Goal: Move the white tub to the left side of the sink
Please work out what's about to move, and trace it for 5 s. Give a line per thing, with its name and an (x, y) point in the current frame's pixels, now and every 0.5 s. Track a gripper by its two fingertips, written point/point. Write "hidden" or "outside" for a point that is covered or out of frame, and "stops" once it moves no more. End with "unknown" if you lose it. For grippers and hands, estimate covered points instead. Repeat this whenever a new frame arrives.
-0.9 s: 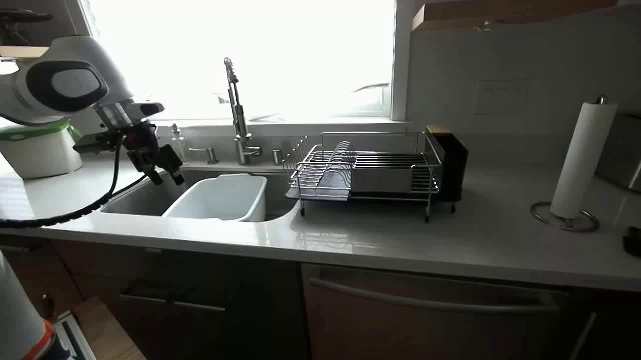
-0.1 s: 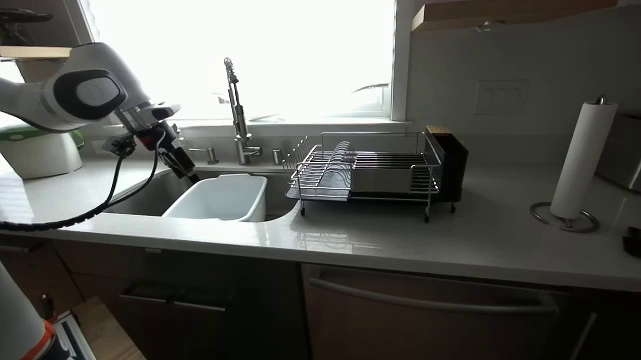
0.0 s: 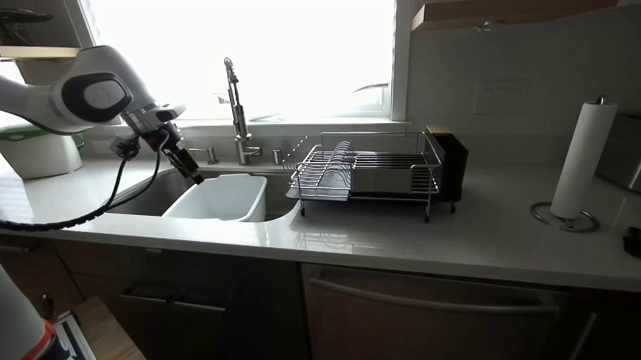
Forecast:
white plastic tub: (218, 203) (218, 203) (218, 203) (218, 203) (218, 203) (218, 203) (218, 203) (218, 203) (214, 203) (204, 203) (189, 202)
gripper: (201, 182)/(189, 178) (228, 193)/(225, 182) (240, 198)/(241, 187) (241, 198)/(242, 186) (247, 197)/(249, 185) (251, 207)/(256, 194) (250, 215)/(257, 202) (257, 215)/(263, 203) (253, 219)/(260, 207) (234, 221)/(243, 209) (217, 221)/(227, 209)

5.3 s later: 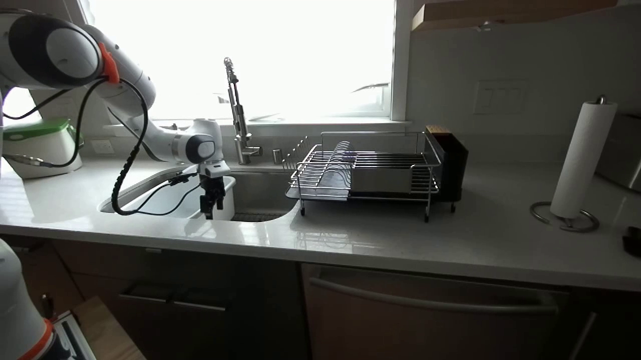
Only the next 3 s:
gripper: (211, 221)/(220, 210) (205, 223)/(213, 213) (230, 203)/(234, 195) (221, 181)/(216, 177) (189, 170)/(176, 166) (175, 152)/(157, 150) (164, 141)/(142, 139)

